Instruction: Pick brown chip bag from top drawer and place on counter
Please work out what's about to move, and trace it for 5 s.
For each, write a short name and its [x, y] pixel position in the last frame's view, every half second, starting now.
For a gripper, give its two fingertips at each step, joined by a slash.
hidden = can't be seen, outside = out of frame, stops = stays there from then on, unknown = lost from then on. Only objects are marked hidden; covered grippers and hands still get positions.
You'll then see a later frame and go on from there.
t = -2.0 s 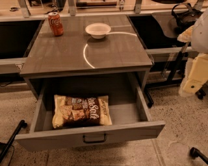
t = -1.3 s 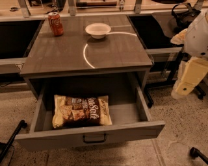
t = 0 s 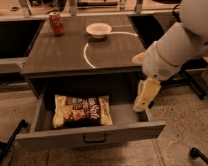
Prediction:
robot gripper: [136, 110]/[133, 60] [119, 116]/[116, 69] [102, 123]/[100, 78] [101, 122]/[100, 80] [99, 120]/[99, 82] [95, 119]/[96, 83] [92, 118]/[93, 84] [89, 119]/[91, 88] [86, 121]/[89, 92] [87, 118]/[88, 97] [87, 113]/[87, 102]

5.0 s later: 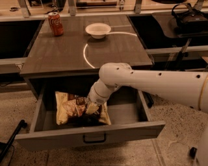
brown chip bag: [82, 109] [87, 104] [95, 98] [96, 91] [98, 74] [103, 44] [109, 26] [111, 25] [114, 26] [118, 29] [123, 33]
robot gripper: [87, 113]/[87, 102] [94, 107]/[94, 95] [103, 101]/[103, 88] [104, 95]/[104, 81] [106, 76]/[106, 62] [110, 47]/[111, 31] [115, 31]/[116, 16] [117, 30]/[118, 15] [119, 30]/[120, 16] [122, 33]/[123, 19] [126, 36]/[127, 22]

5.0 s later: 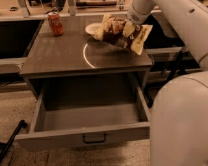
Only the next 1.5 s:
brown chip bag: [123, 33] [126, 35] [128, 36] [129, 36]
robot gripper: [126, 36]/[127, 22] [127, 37]/[128, 23] [127, 41]/[130, 19] [128, 39]/[133, 13]

